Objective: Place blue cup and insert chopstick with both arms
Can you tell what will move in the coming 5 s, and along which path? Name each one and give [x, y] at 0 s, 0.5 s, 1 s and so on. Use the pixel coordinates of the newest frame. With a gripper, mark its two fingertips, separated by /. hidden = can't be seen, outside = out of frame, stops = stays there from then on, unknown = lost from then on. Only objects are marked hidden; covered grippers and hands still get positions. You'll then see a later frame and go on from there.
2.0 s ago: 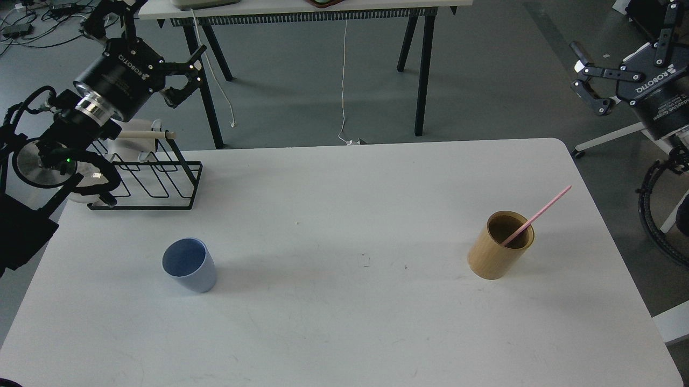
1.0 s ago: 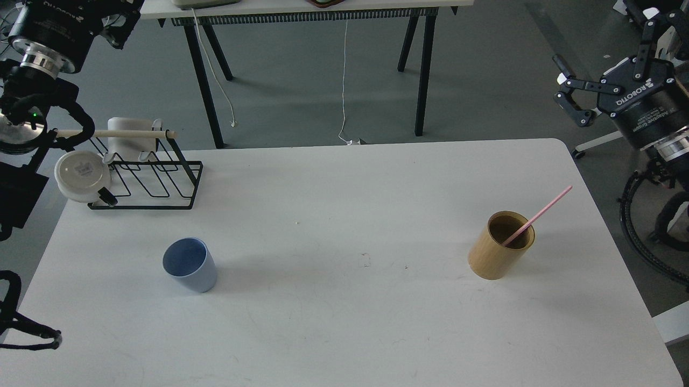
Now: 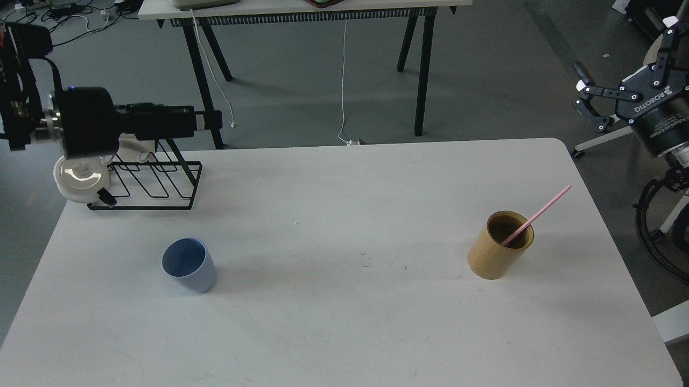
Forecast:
blue cup: [189, 264] [189, 264] [189, 264] [190, 264] [190, 264] [194, 262] [269, 233] [363, 239] [364, 251] stops
robot's left gripper: [216, 122]/[189, 116] [180, 228]/[151, 205] [189, 246]/[160, 226] [192, 254]/[170, 240] [181, 251]/[174, 246] [177, 246]/[177, 246] [256, 213]/[256, 213] [356, 218]/[356, 218] [366, 233]/[366, 232] [363, 234]/[360, 228] [372, 238]/[354, 209]
robot's right gripper: [644, 10]/[578, 60] [645, 33]/[583, 80] [649, 33]/[586, 80] [650, 37]/[588, 84] [648, 46]/[587, 92] [647, 50]/[586, 95] [667, 55]/[606, 98] outside/[629, 103] outside/[631, 112] outside/[628, 115] [687, 78]/[626, 117]

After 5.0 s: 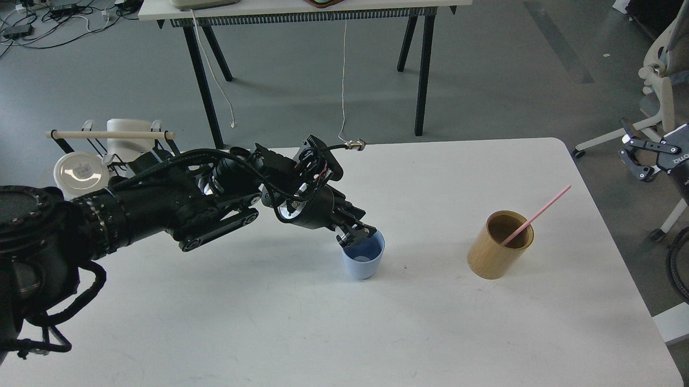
robot's left gripper: [373, 237]/[355, 209] [383, 176]/[357, 168] outside/[284, 41] outside/[177, 28] outside/[180, 41] [126, 16]/[180, 57] [128, 25]/[180, 66] [130, 31]/[182, 71] [130, 34]/[181, 73] [131, 36]/[181, 75] [130, 41]/[179, 79]
robot's right gripper: [687, 78]/[626, 117] [688, 75]/[626, 115] outside [618, 143]/[642, 158] [587, 193]/[618, 196] [541, 199]/[552, 201] [545, 198]/[552, 199] [547, 198]/[551, 198] [542, 200]/[557, 202] [541, 198]/[555, 201] [543, 192]/[552, 194]

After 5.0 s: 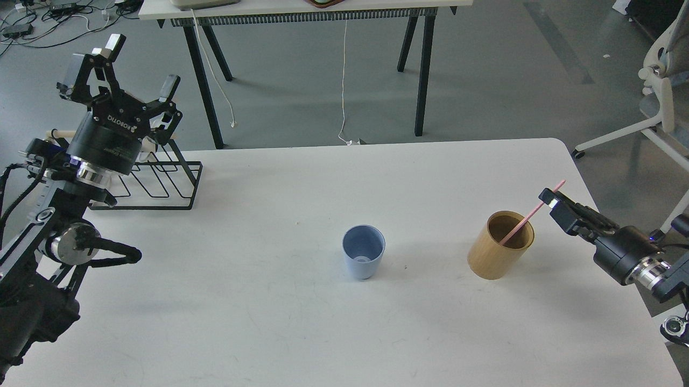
pink chopstick: [522, 223] [521, 220] [521, 217] [523, 216] [533, 212] [548, 194] [542, 151] [470, 121] [383, 149] [364, 180] [363, 206]
robot's left gripper: [130, 41]/[179, 79] [134, 43]/[183, 80] [136, 44]/[184, 82] [139, 45]/[188, 83] [146, 49]/[195, 86] [149, 50]/[197, 87] [149, 51]/[197, 87] [153, 58]/[199, 93] [153, 60]/[200, 95] [156, 63]/[202, 97] [156, 65]/[201, 99]
robot's right gripper: [543, 192]/[552, 194] [538, 191]/[541, 192] [534, 189]/[538, 190] [538, 187]/[540, 187] [560, 181]/[562, 182] [575, 165]/[578, 165] [585, 110]/[588, 110] [471, 80]/[472, 80] [379, 115]/[380, 114] [361, 144]/[362, 143] [357, 172]/[359, 170]

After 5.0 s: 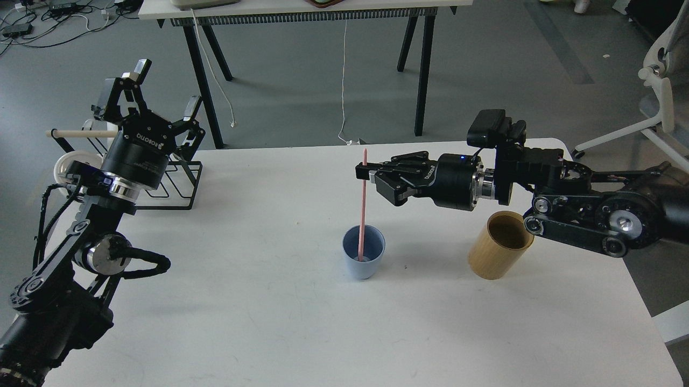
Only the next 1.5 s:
pink chopstick: [363, 205] [363, 211] [346, 226] [343, 229]
robot's left gripper: [156, 65]/[201, 99] [155, 66]/[200, 100] [155, 68]/[200, 102] [136, 42]/[180, 79]
robot's right gripper: [358, 171]/[360, 170] [359, 171]/[363, 167] [353, 142]/[376, 127] [466, 14]/[448, 60]

